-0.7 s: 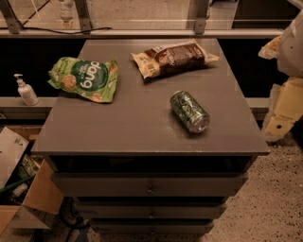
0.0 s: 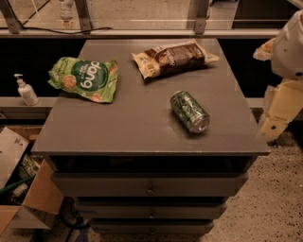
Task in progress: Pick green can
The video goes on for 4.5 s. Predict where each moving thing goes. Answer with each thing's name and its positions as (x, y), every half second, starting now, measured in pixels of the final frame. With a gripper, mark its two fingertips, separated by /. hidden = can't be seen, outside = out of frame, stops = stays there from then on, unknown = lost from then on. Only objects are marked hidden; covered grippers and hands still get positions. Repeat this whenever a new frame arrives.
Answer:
green can: (190, 112) (190, 112) (190, 112) (190, 112) (190, 112) (190, 112) (190, 112) (188, 110) (183, 105) (177, 95)
robot gripper: (263, 139)/(255, 56) (245, 140)/(242, 60) (227, 141)/(229, 64) (207, 144)/(212, 71) (192, 144)/(201, 78) (189, 141)/(199, 88) (187, 138)/(197, 97) (185, 134)/(195, 103) (185, 127)/(193, 101) (184, 116)/(191, 93)

